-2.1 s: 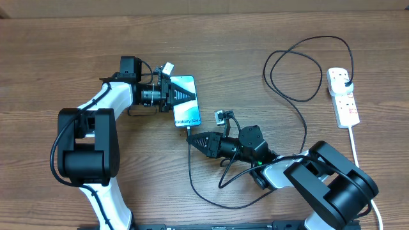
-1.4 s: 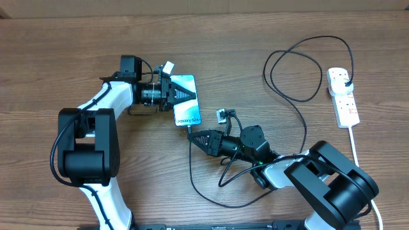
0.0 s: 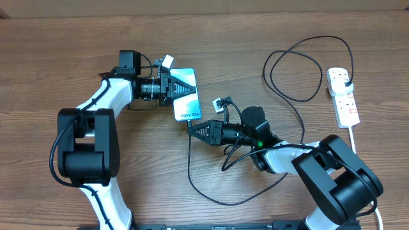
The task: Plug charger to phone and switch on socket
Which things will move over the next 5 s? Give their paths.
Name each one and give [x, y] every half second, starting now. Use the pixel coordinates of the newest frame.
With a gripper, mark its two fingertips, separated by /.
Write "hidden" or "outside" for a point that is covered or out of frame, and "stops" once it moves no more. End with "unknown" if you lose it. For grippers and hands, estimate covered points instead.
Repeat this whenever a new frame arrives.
Galaxy smartphone: [185, 94] [186, 94] [186, 95] [188, 98] [191, 101] stops
robot's left gripper: [196, 91]/[196, 91] [196, 90]/[196, 90] [196, 91]/[196, 91] [201, 97]/[201, 97] stops
robot's right gripper: [190, 128]/[190, 128] [190, 127]/[190, 127] [188, 123]/[191, 122] [188, 114]/[197, 113] [191, 133]/[197, 134] [190, 140]/[194, 140] [189, 137]/[190, 137] [189, 134]/[189, 134] [190, 133]/[190, 133] [190, 122]/[197, 122] [201, 119]/[212, 123]

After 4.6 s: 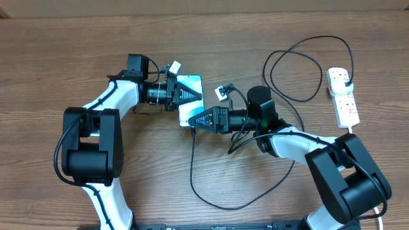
Galaxy smartphone: [190, 101] [193, 102] [196, 103] [196, 102] [197, 102] [202, 110] [214, 116] [216, 119] [212, 122] [208, 122] [201, 122]
robot's left gripper: [200, 96]/[200, 96] [203, 98]/[203, 98] [207, 98]/[207, 98] [207, 98]/[207, 98] [207, 102]/[208, 95] [203, 103]/[210, 93] [195, 104]/[208, 95] [189, 104]/[206, 95] [197, 102]/[209, 93] [207, 102]/[209, 91] [208, 102]/[209, 91]
robot's right gripper: [191, 122]/[199, 122] [201, 119]/[211, 122] [200, 112]/[205, 116] [199, 115]/[200, 116] [199, 115]/[199, 115] [205, 128]/[205, 128] [216, 130]/[217, 130] [217, 133]/[217, 133] [211, 137]/[211, 137] [210, 136]/[211, 137] [201, 135]/[202, 135]

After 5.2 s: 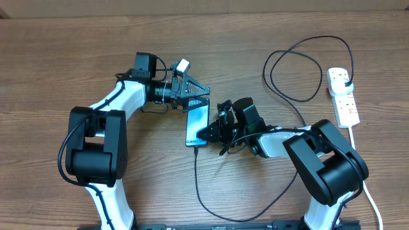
Galaxy smartphone: [197, 122] [197, 123] [197, 121] [196, 119] [196, 118] [196, 118] [195, 117] [195, 116] [197, 114] stops
robot's left gripper: [208, 102]/[209, 91] [208, 102]/[209, 91] [208, 101]/[209, 91] [207, 102]/[210, 91] [206, 102]/[210, 91] [206, 102]/[210, 91] [206, 102]/[210, 91] [206, 102]/[210, 91] [203, 101]/[210, 92] [201, 100]/[210, 92] [199, 100]/[210, 92]
robot's right gripper: [200, 136]/[201, 136] [200, 136]/[202, 136] [196, 133]/[203, 135] [191, 124]/[205, 129] [189, 122]/[205, 128] [189, 122]/[205, 128] [187, 121]/[205, 126] [187, 121]/[205, 126] [190, 115]/[209, 121] [193, 111]/[213, 117] [195, 109]/[216, 115]

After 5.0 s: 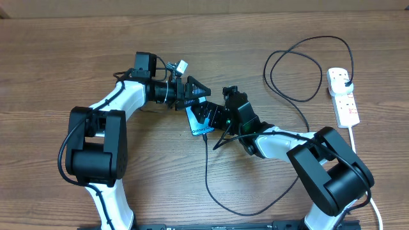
robot's left gripper: [199, 100]/[210, 92] [199, 100]/[210, 92] [196, 100]/[209, 92] [189, 100]/[205, 92] [176, 87]/[181, 67] [163, 87]/[166, 66] [155, 88]/[162, 67] [125, 88]/[139, 67] [119, 89]/[134, 67] stops
robot's right gripper: [195, 109]/[216, 115] [208, 116]/[230, 124] [220, 122]/[241, 133] [220, 121]/[242, 133] [220, 121]/[242, 133] [220, 121]/[242, 133] [220, 121]/[242, 133] [220, 121]/[242, 133] [215, 122]/[235, 134] [212, 125]/[231, 138] [217, 124]/[237, 137]

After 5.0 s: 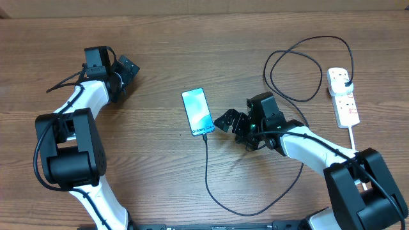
robot's right gripper: [217, 124]/[237, 137] [217, 125]/[238, 137] [225, 129]/[249, 142] [266, 84]/[296, 98] [319, 92]/[342, 113] [347, 99]/[364, 124] [352, 97]/[368, 121] stops

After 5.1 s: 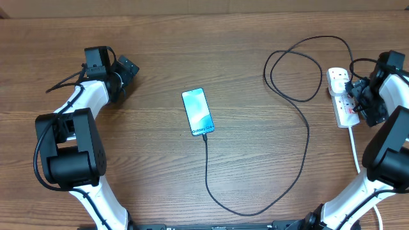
robot's left gripper: [118, 89]/[133, 67] [118, 89]/[133, 67] [118, 89]/[133, 67] [119, 89]/[133, 67] [119, 89]/[133, 67] [118, 89]/[133, 67] [118, 89]/[133, 67] [118, 89]/[133, 67] [118, 89]/[133, 67] [118, 89]/[133, 68] [127, 88]/[143, 68]
robot's right gripper: [351, 97]/[367, 120] [350, 97]/[366, 121] [341, 99]/[358, 123] [341, 100]/[360, 123] [340, 102]/[364, 121] [334, 103]/[360, 119] stops

